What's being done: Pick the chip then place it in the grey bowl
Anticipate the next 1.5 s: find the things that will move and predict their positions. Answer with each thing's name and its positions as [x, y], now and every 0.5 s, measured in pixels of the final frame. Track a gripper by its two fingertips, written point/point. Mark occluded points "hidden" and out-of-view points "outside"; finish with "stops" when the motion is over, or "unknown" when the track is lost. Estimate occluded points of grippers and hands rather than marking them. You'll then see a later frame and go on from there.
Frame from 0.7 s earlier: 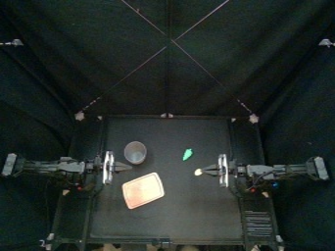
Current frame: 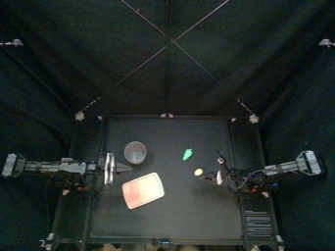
right gripper: [199, 179]/[203, 174] [201, 178]/[206, 174] [196, 174]/[203, 171] [195, 174]/[202, 170]

